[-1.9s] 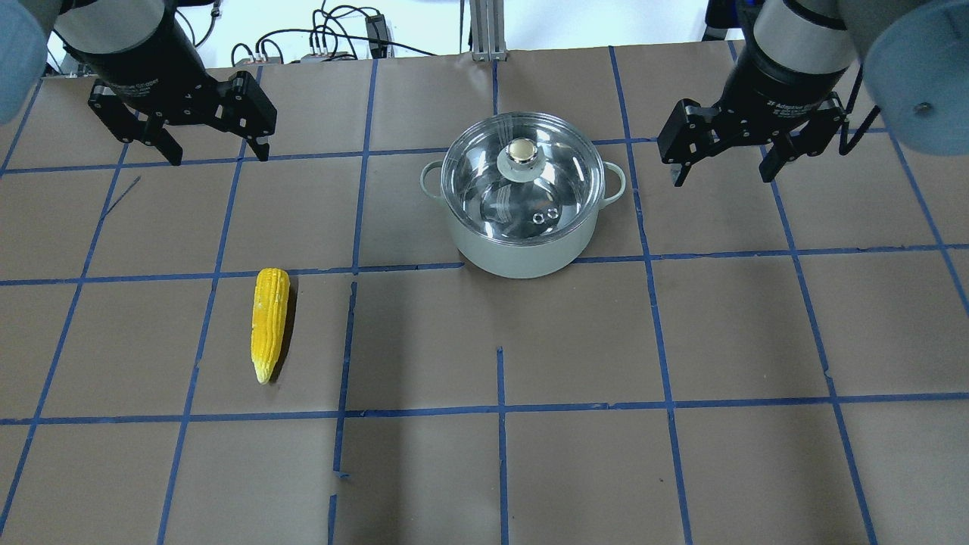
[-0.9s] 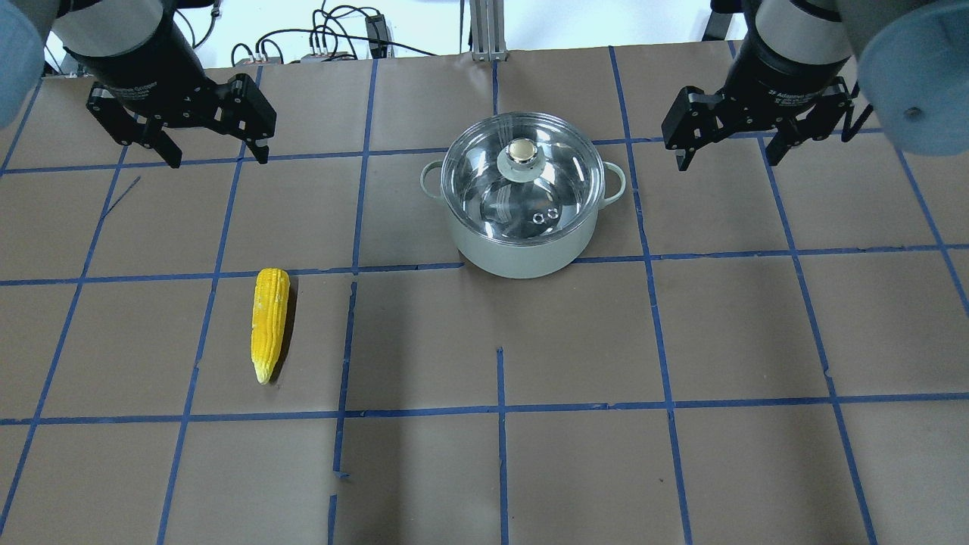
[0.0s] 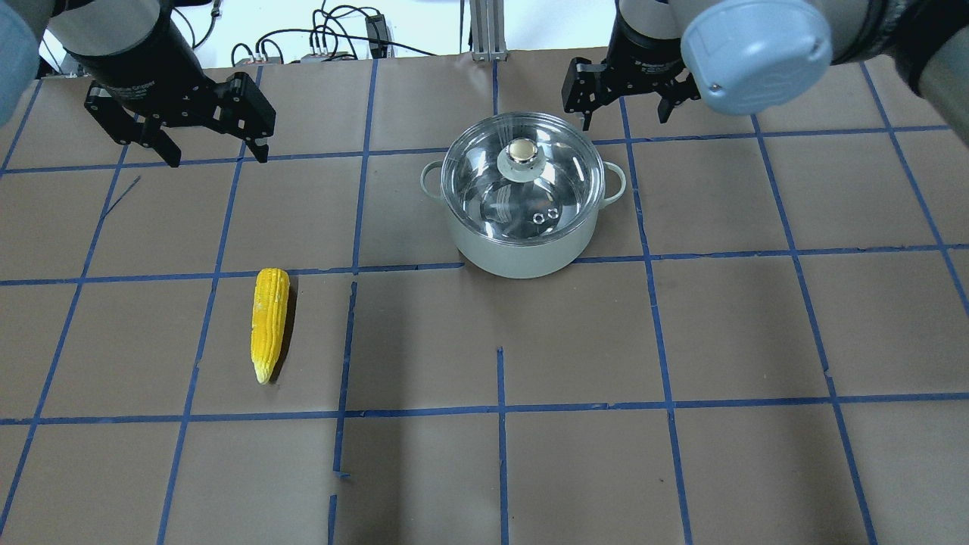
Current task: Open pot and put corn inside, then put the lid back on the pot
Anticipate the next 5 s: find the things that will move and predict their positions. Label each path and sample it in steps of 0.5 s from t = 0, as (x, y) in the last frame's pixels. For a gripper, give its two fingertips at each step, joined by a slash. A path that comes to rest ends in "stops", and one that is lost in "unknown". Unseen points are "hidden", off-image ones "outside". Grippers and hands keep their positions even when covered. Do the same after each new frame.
glass pot lid: (522, 176) (522, 176) (522, 176) (522, 176) (522, 176) (522, 176) (525, 176) (527, 174) (533, 149) (600, 108) (687, 70)
robot's left gripper: (180, 159)/(261, 154) (181, 160)/(262, 156) (180, 161)/(261, 157) (180, 161)/(261, 158) (179, 161)/(260, 158) (179, 161)/(260, 158) (179, 161)/(260, 157) (179, 161)/(260, 157) (178, 161)/(259, 157) (191, 200)/(265, 197) (224, 259)/(284, 259)
robot's right gripper: (579, 123)/(648, 118) (516, 126)/(576, 119) (504, 146)/(559, 141) (502, 145)/(556, 140) (500, 136)/(555, 132) (500, 146)/(553, 141) (500, 150)/(548, 145) (508, 150)/(539, 147) (510, 123)/(542, 120) (568, 64)/(605, 59) (676, 35)/(716, 31)

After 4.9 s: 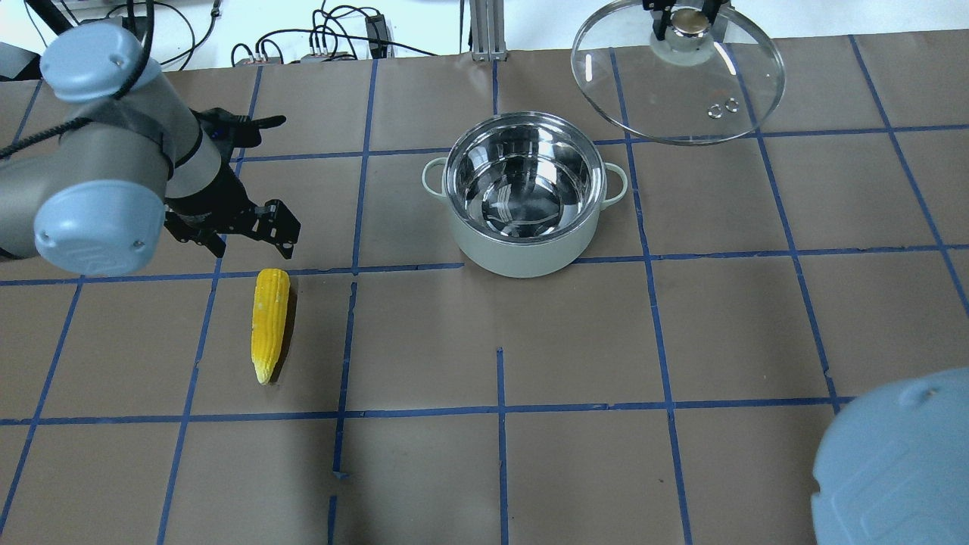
glass pot lid: (677, 71) (727, 67) (751, 65) (753, 65) (753, 66) (752, 67) (751, 68) (750, 69) (749, 70) (744, 71) (700, 76)
yellow corn cob: (269, 324) (269, 324) (269, 324) (267, 323) (302, 287) (368, 221) (433, 156) (472, 167) (505, 180) (524, 187) (534, 189)
robot's left gripper: (221, 248)/(284, 248) (228, 282)/(283, 283) (237, 293)/(287, 294) (248, 298)/(285, 299) (260, 274)/(275, 275) (308, 184)/(324, 183) (421, 120)/(438, 119) (478, 135)/(494, 135) (490, 148)/(510, 149) (469, 136)/(522, 136) (374, 112)/(436, 113)
robot's right gripper: (657, 37)/(697, 32) (711, 33)/(751, 30) (739, 31)/(780, 29) (734, 34)/(773, 33) (732, 35)/(771, 34) (731, 36)/(769, 35) (730, 37)/(769, 36) (730, 38)/(768, 37) (729, 39)/(767, 38) (728, 38)/(767, 37) (682, 46)/(720, 45)

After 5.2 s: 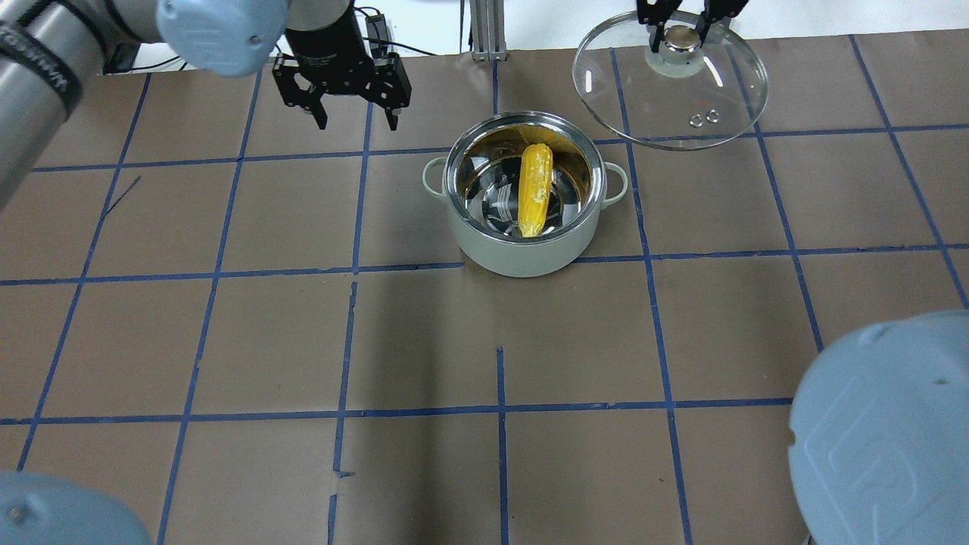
glass pot lid: (671, 79) (586, 113) (552, 157) (537, 170) (532, 172) (527, 173) stops
robot's left gripper: (323, 122)/(388, 122) (232, 158)/(308, 156) (217, 161)/(297, 160) (203, 160)/(284, 156) (170, 166)/(253, 157) (167, 163)/(250, 154) (167, 165)/(250, 155) stops
robot's right gripper: (648, 50)/(685, 48) (561, 86)/(595, 83) (531, 130)/(563, 126) (516, 143)/(548, 139) (511, 141)/(542, 138) (507, 145)/(538, 141) (504, 149)/(535, 145) (503, 149)/(534, 146) (494, 147)/(529, 144) (490, 132)/(549, 128) (559, 72)/(624, 69)

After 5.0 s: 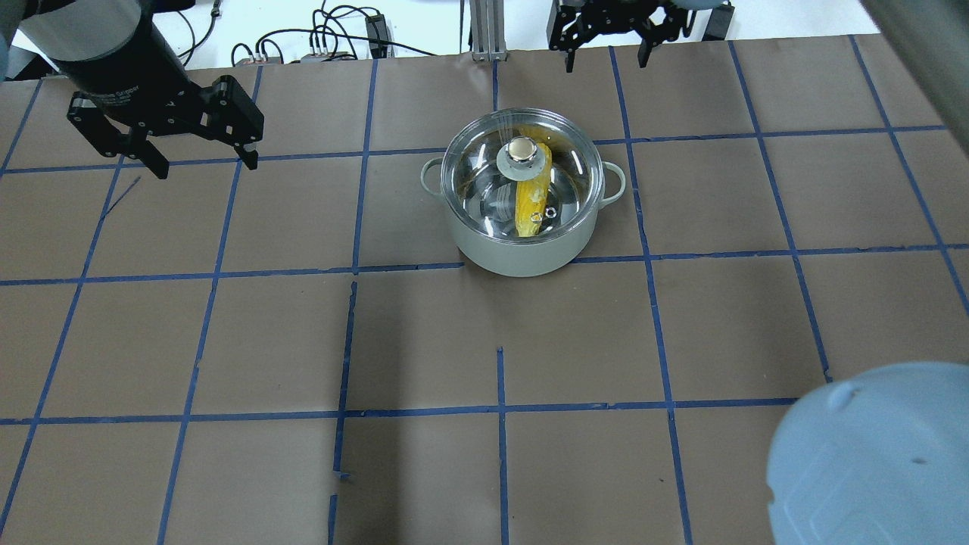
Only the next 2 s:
robot's right gripper: (567, 70)/(632, 67) (643, 95)/(718, 92) (665, 153)/(747, 152) (667, 166)/(749, 166) (666, 174)/(747, 174)

